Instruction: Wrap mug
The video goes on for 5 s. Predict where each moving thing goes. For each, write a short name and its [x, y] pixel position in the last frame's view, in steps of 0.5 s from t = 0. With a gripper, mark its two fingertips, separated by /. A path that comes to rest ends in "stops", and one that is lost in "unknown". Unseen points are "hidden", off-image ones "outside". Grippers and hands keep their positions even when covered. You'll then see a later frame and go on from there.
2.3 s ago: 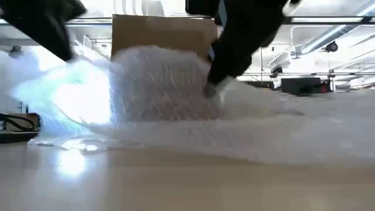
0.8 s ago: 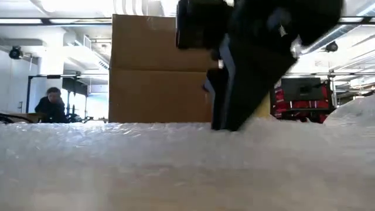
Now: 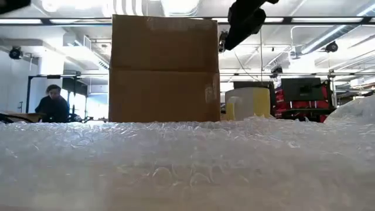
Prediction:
bubble wrap sheet: [187, 161] [187, 161] [187, 161] [187, 161] [187, 161] [187, 161] [187, 162] [181, 158] [151, 134] [120, 110] [109, 108]
blue and white patterned mug: hidden hidden hidden hidden hidden [66, 73] [70, 82] [76, 94] [79, 96] [83, 98] [110, 97]
left gripper: outside outside outside outside outside [98, 38]/[108, 41] [96, 36]/[91, 30] [91, 39]/[69, 21] [84, 69]/[79, 52] [76, 99]/[89, 82] [89, 101]/[103, 83]
right gripper: [229, 50]/[225, 47] [230, 66]/[227, 62] [233, 63]/[229, 60] [236, 61]/[232, 57] [251, 59]/[247, 56] [282, 85]/[274, 83] [327, 90]/[303, 71] [352, 69]/[312, 31] [264, 47]/[245, 24] [177, 25]/[177, 18] [147, 17]/[154, 13]

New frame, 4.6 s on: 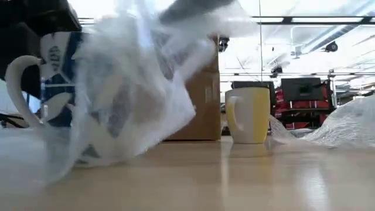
bubble wrap sheet: [114, 105] [111, 108] [118, 108] [119, 108] [117, 109] [117, 110] [117, 111] [115, 111] [108, 107] [97, 91] [99, 89]
blue and white patterned mug: [83, 98] [112, 97] [126, 96] [132, 95] [130, 96] [132, 96] [134, 96] [134, 96] [133, 96] [129, 99] [129, 100]
left gripper: [75, 105]/[91, 88] [89, 95]/[103, 79] [98, 72]/[111, 63] [108, 66]/[120, 58] [108, 73]/[120, 62] outside outside outside outside outside [95, 48]/[103, 41]
right gripper: [159, 21]/[164, 16] [152, 21]/[160, 18] [162, 32]/[171, 30] [151, 31]/[159, 29] [146, 34]/[154, 31] [151, 45]/[160, 43] [156, 57]/[165, 55] [158, 60]/[166, 59] [155, 60]/[164, 59] [145, 68]/[154, 67] [145, 51]/[156, 49]

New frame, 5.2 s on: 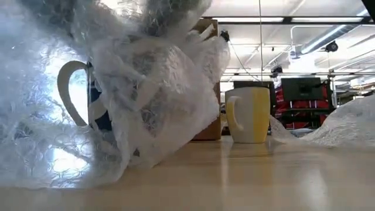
bubble wrap sheet: [101, 88] [103, 88] [103, 88] [103, 89] [102, 91] [100, 94] [99, 92] [98, 92] [100, 94] [104, 95] [104, 95]
blue and white patterned mug: [130, 100] [129, 100] [129, 100] [129, 100] [129, 99] [128, 99] [124, 99] [125, 98] [122, 99] [134, 97] [133, 97]
left gripper: [94, 59]/[103, 52] [94, 60]/[102, 53] [94, 60]/[102, 53] [94, 60]/[102, 53] [105, 45]/[112, 38] [119, 32]/[125, 24] [113, 59]/[121, 50] [97, 59]/[105, 52] [91, 64]/[100, 57] [120, 26]/[128, 19] [98, 49]/[107, 37]
right gripper: [146, 38]/[158, 35] [144, 23]/[164, 21] outside [146, 44]/[167, 38] [148, 53]/[166, 48] [148, 63]/[163, 60] [142, 54]/[155, 51] [149, 50]/[162, 47] [144, 59]/[157, 56] [161, 64]/[173, 62] [161, 64]/[173, 62]

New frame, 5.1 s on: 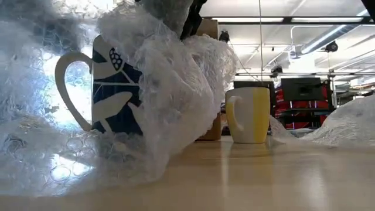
bubble wrap sheet: [104, 95] [104, 95] [103, 95] [105, 96] [104, 96] [107, 95] [112, 93] [117, 91] [120, 93] [123, 95] [126, 97]
blue and white patterned mug: [133, 97] [134, 97] [131, 98] [137, 96] [135, 96] [134, 97] [136, 97] [138, 97] [139, 97] stops
left gripper: [94, 54]/[103, 41] [105, 66]/[114, 53] [107, 67]/[114, 54] [97, 38]/[105, 25] [78, 37]/[86, 26] [90, 36]/[97, 25] [79, 36]/[85, 27] [67, 36]/[73, 28] [81, 50]/[89, 39] [95, 63]/[104, 50] [105, 73]/[116, 59]
right gripper: [161, 64]/[173, 62] [163, 59]/[173, 56] [154, 41]/[165, 38] [161, 67]/[174, 64] [157, 67]/[170, 64] [154, 68]/[167, 65] [154, 69]/[167, 66] [154, 70]/[167, 67] [154, 71]/[167, 68] stops

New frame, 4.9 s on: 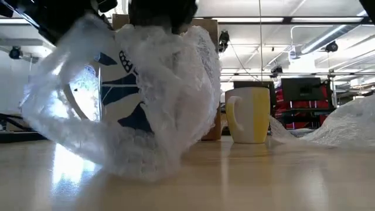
bubble wrap sheet: [126, 97] [128, 97] [129, 97] [130, 96] [130, 95] [130, 94] [132, 95] [135, 97] [136, 95] [142, 98] [146, 97]
blue and white patterned mug: [141, 97] [142, 97] [144, 97] [146, 97] [148, 97] [150, 97] [148, 97] [145, 97] [148, 97] [149, 97] [153, 97]
left gripper: [105, 73]/[116, 59] [105, 73]/[117, 59] [104, 73]/[117, 59] [104, 73]/[117, 59] [102, 73]/[117, 59] [101, 73]/[117, 59] [98, 72]/[116, 59] [94, 72]/[114, 59] [91, 70]/[114, 56] [91, 72]/[117, 58] [88, 72]/[116, 58]
right gripper: [155, 73]/[167, 70] [154, 74]/[166, 72] [153, 76]/[166, 73] [155, 77]/[168, 74] [161, 78]/[172, 75] [166, 79]/[177, 76] [161, 78]/[172, 75] [154, 76]/[165, 73] [145, 28]/[168, 30] [156, 65]/[171, 63] [158, 30]/[175, 31]

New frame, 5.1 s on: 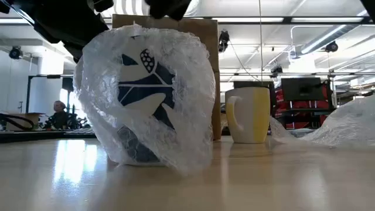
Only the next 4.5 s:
bubble wrap sheet: [146, 97] [151, 97] [156, 96] [157, 95] [161, 94] [165, 96] [168, 96] [170, 97] [171, 97] [178, 51]
blue and white patterned mug: [154, 97] [159, 97] [162, 96] [160, 96] [165, 96] [168, 97] [170, 97] [171, 97] [172, 97] [178, 52]
left gripper: [88, 72]/[116, 57] [90, 72]/[117, 58] [91, 73]/[119, 59] [91, 76]/[120, 61] [91, 80]/[120, 63] stops
right gripper: [157, 19]/[176, 20] [154, 24]/[174, 22] [154, 36]/[173, 32] [160, 69]/[172, 66] [163, 66]/[167, 63] [169, 53]/[175, 50] [174, 34]/[192, 30] [178, 30]/[185, 21] [187, 55]/[177, 40] [198, 82]/[179, 62]

